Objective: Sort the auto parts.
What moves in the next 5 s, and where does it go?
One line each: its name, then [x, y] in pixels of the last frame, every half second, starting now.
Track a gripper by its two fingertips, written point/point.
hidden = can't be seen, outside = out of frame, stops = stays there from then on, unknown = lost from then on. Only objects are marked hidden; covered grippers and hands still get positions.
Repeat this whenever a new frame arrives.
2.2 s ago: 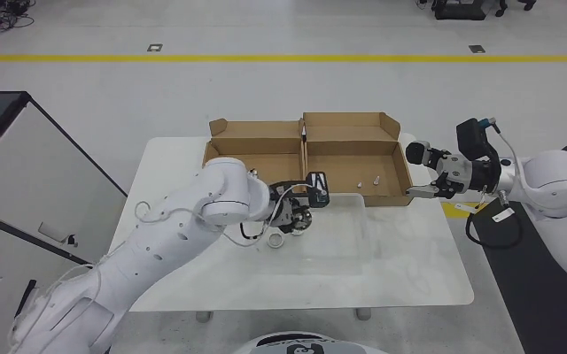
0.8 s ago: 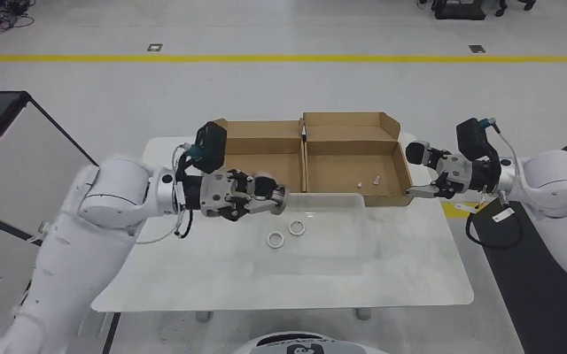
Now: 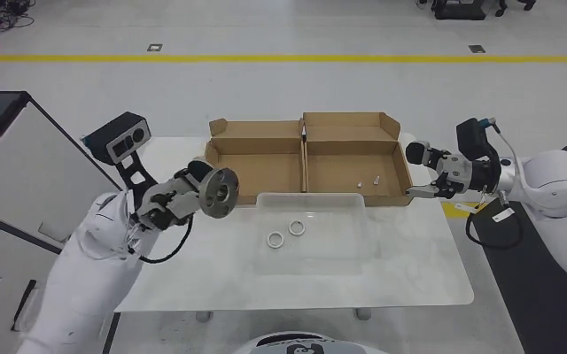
metal flange hub: [218, 193] [178, 192] [156, 184] [135, 177] [137, 181] [147, 184] [154, 178] [148, 169] [172, 160] [222, 158] [272, 156]
robot's left gripper: [220, 177]/[208, 192] [176, 177]/[158, 193] [148, 161]/[127, 177] [171, 168]/[153, 184] [145, 164]/[123, 179] [166, 169]/[148, 184] [149, 158]/[128, 172] [144, 157]/[122, 171] [174, 146]/[157, 158] [236, 133]/[228, 140] [280, 132]/[280, 138]

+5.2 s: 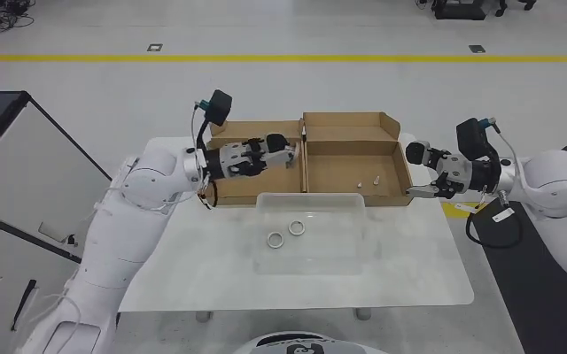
metal flange hub: [292, 155] [297, 152] [301, 148] [296, 152] [286, 162] [282, 169] [279, 175] stops
robot's left gripper: [288, 146]/[290, 153] [305, 144]/[309, 150] [301, 140]/[305, 146] [295, 146]/[298, 153] [284, 156]/[287, 163] [280, 169]/[282, 176] [279, 170]/[281, 176] [275, 161]/[281, 181] [274, 135]/[285, 175] [290, 122]/[292, 167] [305, 148]/[309, 199]

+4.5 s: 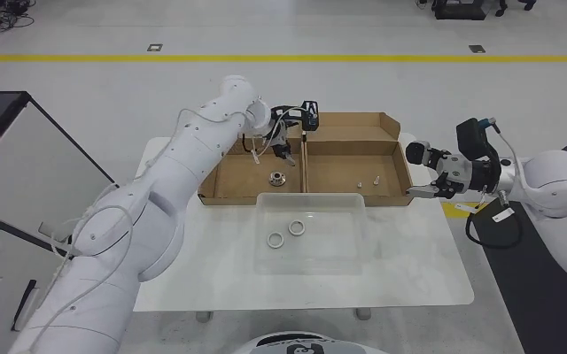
robot's left gripper: [290, 122]/[292, 167] [305, 148]/[309, 199] [301, 169]/[305, 224] [295, 184]/[309, 236] [300, 196]/[313, 249] [304, 206]/[309, 258] [302, 217]/[302, 242] [299, 208]/[297, 236] [301, 210]/[299, 232] [300, 211]/[298, 231] [301, 215]/[299, 232]

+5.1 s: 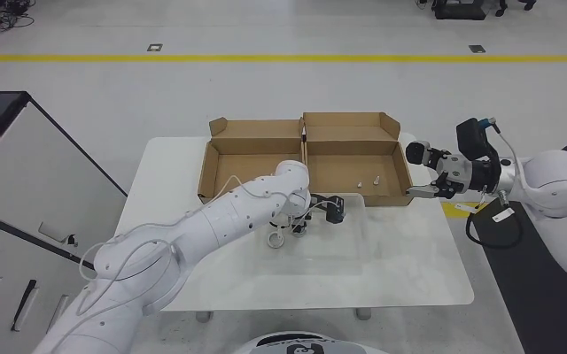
silver metal ring: [299, 229] [299, 230] [298, 230] [303, 225] [304, 213] [295, 203] [285, 196] [275, 195] [265, 193] [257, 191] [228, 185]
robot's left gripper: [301, 215]/[299, 232] [301, 216]/[299, 231] [298, 223]/[298, 224] [303, 218]/[303, 218] [303, 206]/[303, 206] [297, 192]/[297, 193] [292, 180]/[292, 181] [282, 177]/[281, 178] [282, 177]/[281, 178] [281, 175]/[280, 176] [242, 164]/[241, 166]

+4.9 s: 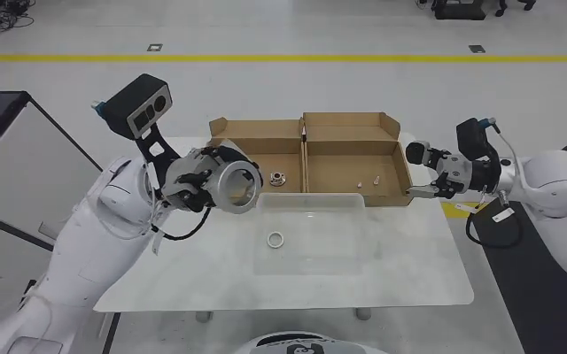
silver metal ring: [237, 187] [196, 176] [214, 171] [160, 160] [187, 166] [181, 165] [165, 162] [212, 165] [281, 159] [304, 152] [295, 150]
robot's left gripper: [255, 169]/[254, 170] [217, 157]/[215, 159] [230, 154]/[229, 155] [158, 138]/[157, 139] [226, 152]/[225, 154] [187, 146]/[186, 147] [185, 145]/[183, 147] [202, 142]/[200, 144] [298, 154]/[297, 155] [315, 140]/[315, 141] [293, 144]/[293, 144]

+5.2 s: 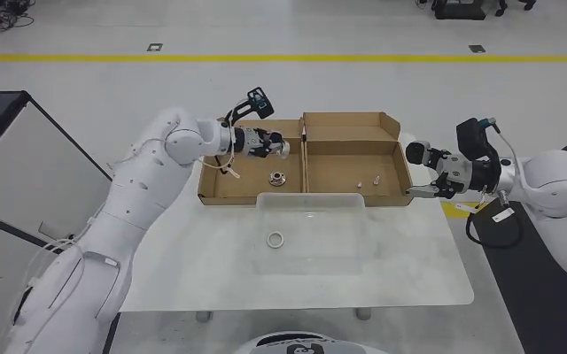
silver metal ring: [283, 150] [267, 155] [257, 165] [254, 170] [253, 174] [254, 180] [256, 181] [256, 181] [256, 181] [256, 181] hidden
robot's left gripper: [281, 145]/[281, 145] [265, 151]/[265, 151] [255, 160]/[255, 160] [253, 166]/[253, 166] [251, 170]/[251, 171] [247, 154]/[260, 181] [249, 137]/[267, 173] [275, 132]/[286, 172] [288, 150]/[303, 196] [291, 152]/[305, 200] [305, 179]/[314, 232]

